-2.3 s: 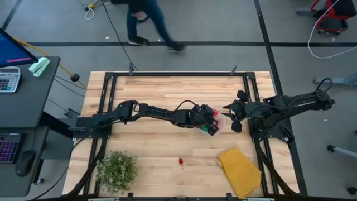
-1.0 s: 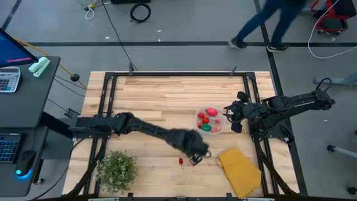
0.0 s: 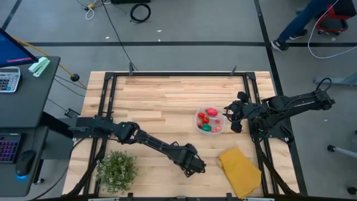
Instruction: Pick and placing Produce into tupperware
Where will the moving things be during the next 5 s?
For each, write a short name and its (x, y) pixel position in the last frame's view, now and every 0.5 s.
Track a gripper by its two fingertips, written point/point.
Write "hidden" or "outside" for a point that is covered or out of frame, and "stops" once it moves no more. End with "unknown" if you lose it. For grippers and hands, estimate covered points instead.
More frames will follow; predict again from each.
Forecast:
robot's left gripper: (181, 156)/(184, 162) (183, 156)/(184, 156) (184, 153)/(184, 154) (183, 148)/(187, 155) (185, 146)/(188, 152) (186, 145)/(190, 151) (188, 145)/(190, 150) (187, 143)/(190, 148) (189, 145)/(189, 146) (189, 143)/(189, 143) (200, 131)/(200, 131)

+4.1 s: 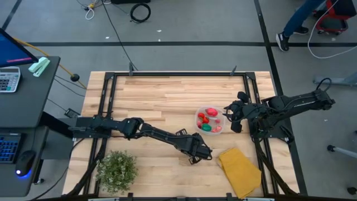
robot's left gripper: (189, 145)/(189, 145) (190, 143)/(190, 143) (204, 128)/(204, 128) (215, 123)/(215, 123) (212, 124)/(214, 127) (196, 118)/(198, 122) (164, 100)/(166, 104) (124, 80)/(126, 82) (117, 90)/(117, 90) (141, 111)/(142, 112) (141, 112)/(141, 114)
robot's right gripper: (223, 114)/(224, 109) (223, 114)/(224, 109) (223, 114)/(224, 109) (223, 114)/(224, 109) (223, 114)/(224, 109) (223, 114)/(224, 109) (235, 108)/(237, 103) (238, 110)/(240, 106) (234, 115)/(236, 110) (228, 120)/(228, 115) (226, 122)/(226, 116)

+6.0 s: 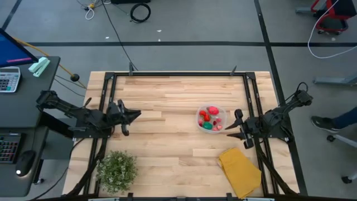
robot's left gripper: (141, 111)/(141, 113) (142, 115)/(143, 117) (142, 116)/(143, 118) (142, 119)/(142, 122) (139, 118)/(139, 120) (135, 116)/(135, 118) (136, 130)/(135, 132) (137, 132)/(136, 134) (137, 132)/(136, 133) (137, 131)/(136, 133) (137, 128)/(136, 130)

